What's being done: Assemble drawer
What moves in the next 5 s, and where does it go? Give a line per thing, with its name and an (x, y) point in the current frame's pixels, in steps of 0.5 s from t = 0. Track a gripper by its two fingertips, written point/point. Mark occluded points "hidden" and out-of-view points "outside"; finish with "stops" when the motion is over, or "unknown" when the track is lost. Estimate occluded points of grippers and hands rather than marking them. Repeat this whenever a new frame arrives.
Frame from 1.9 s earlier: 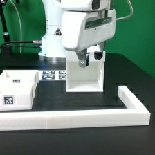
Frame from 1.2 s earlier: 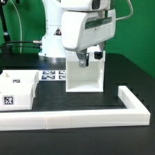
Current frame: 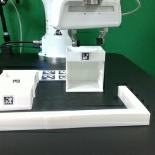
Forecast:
white drawer housing: (85, 69) (85, 69) (85, 69) (85, 69) (85, 69) (84, 71) (82, 74) (82, 81) (84, 84) (89, 84) (94, 83)
gripper: (79, 46)/(98, 45) (89, 43)/(111, 42) (90, 45)/(112, 44) (91, 53)/(113, 52) (98, 53)/(105, 53) (101, 53)/(102, 53) (100, 55)/(101, 55) (98, 63)/(99, 63) (106, 66)/(107, 66) (112, 65)/(113, 65) (113, 68)/(115, 68)

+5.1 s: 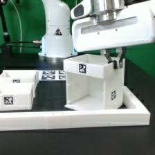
white drawer housing: (94, 83) (99, 83) (104, 83) (108, 85) (111, 87) stops
gripper: (114, 68)/(116, 68) (114, 67)/(116, 67) (114, 67)/(115, 68) (117, 71)/(118, 72) (119, 74)/(120, 74) (119, 74)/(120, 74) (114, 73)/(127, 75) (105, 56)/(123, 55) (98, 58)/(122, 55) (69, 52)/(97, 48) (55, 55)/(84, 52)

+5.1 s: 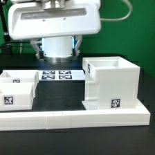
white drawer with knob: (13, 96) (13, 96) (13, 96) (13, 96) (13, 96) (13, 96) (13, 96) (12, 96) (11, 95) (13, 92) (18, 85)
gripper: (47, 57)/(75, 54) (28, 66)/(55, 64) (25, 69)/(51, 68) (17, 82)/(43, 81) (14, 84)/(40, 83) (15, 92)/(40, 92) (15, 96)/(40, 95) (25, 96)/(31, 96) (29, 96)/(30, 96) (29, 95)/(31, 95) (35, 85)/(37, 85)

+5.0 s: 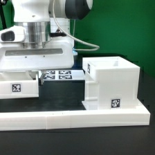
white drawer with knob: (18, 85) (25, 91) (29, 93) (45, 94) (48, 95) (54, 96) (60, 98) (65, 100) (70, 101) (74, 101) (77, 102)
gripper: (35, 85)/(37, 85) (38, 89)/(39, 89) (37, 89)/(38, 89) (43, 89)/(44, 89) (42, 90)/(42, 90) (48, 92)/(49, 92) (54, 94)/(54, 93) (54, 95)/(54, 94) (58, 96)/(58, 96) (66, 97)/(65, 97) (66, 98)/(65, 97)

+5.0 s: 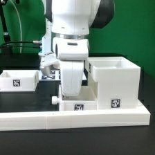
white drawer with knob: (77, 102) (80, 102) (82, 102) (84, 102) (84, 103) (84, 103) (84, 103) (84, 103) (85, 103) (93, 102) (100, 102)
gripper: (66, 98)/(65, 97) (67, 98)/(67, 97) (69, 98)/(69, 98) (72, 98)/(72, 97) (73, 97)/(72, 93) (70, 82)/(67, 72) (53, 81)/(51, 71) (44, 88)/(42, 77) (42, 97)/(41, 84) (55, 102)/(54, 88) (71, 101)/(71, 87)

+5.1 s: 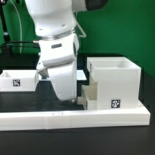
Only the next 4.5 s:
white drawer with knob: (102, 101) (104, 101) (106, 101) stops
gripper: (74, 101)/(74, 86) (79, 99)/(80, 85) (52, 82)/(56, 70) (32, 70)/(38, 59) (29, 71)/(40, 60) (16, 69)/(35, 61) (17, 70)/(39, 65) (25, 77)/(45, 76) (26, 79)/(46, 78) (29, 82)/(50, 81)

